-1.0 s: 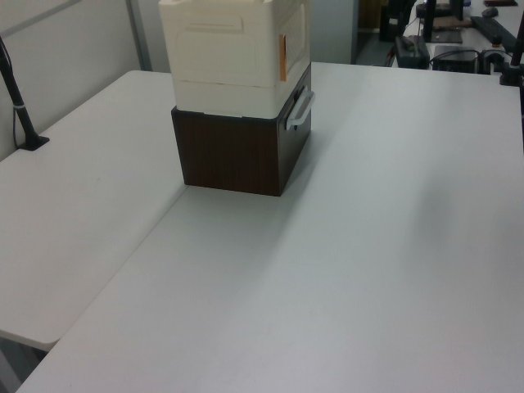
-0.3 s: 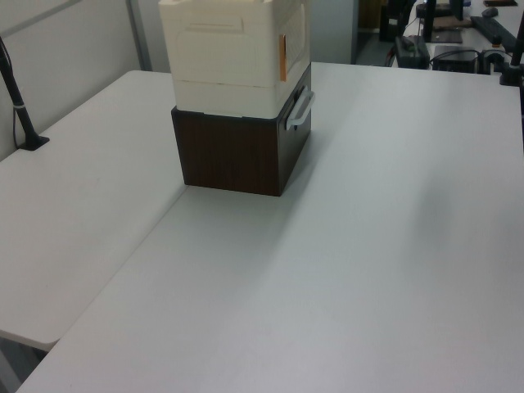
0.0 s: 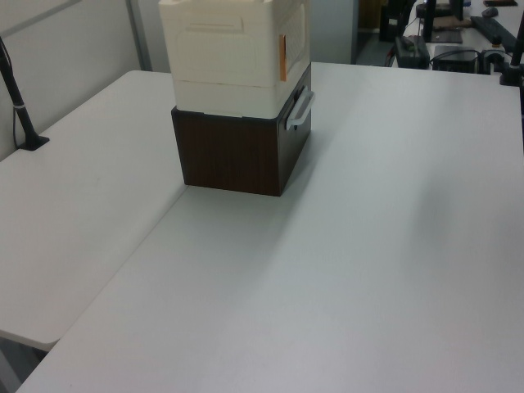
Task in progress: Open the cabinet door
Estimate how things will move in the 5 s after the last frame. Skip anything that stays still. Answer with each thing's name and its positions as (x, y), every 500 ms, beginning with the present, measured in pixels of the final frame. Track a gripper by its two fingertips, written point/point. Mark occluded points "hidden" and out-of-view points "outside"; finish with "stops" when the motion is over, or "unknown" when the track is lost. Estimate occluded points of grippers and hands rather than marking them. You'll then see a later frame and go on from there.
gripper: (404, 25)/(393, 36) (404, 25)/(393, 36) (388, 23)/(381, 35) (352, 22)/(346, 36) (311, 24)/(304, 31) (297, 33)/(291, 38) (287, 34)/(281, 38) (286, 38)/(280, 42) (284, 41)/(282, 43) (286, 41)/(284, 43) (310, 43)/(309, 44)

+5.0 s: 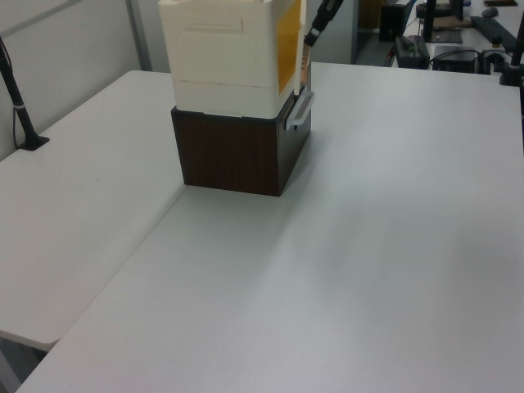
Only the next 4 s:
cream cabinet door with orange handle: (302, 42) (318, 38) (338, 32) (352, 22) (355, 18) stops
gripper: (310, 43)/(309, 44) (337, 42)/(336, 44) (384, 26)/(381, 31) (417, 5)/(407, 14) outside outside outside/(408, 5) (399, 30)/(391, 41) (395, 41)/(389, 54)

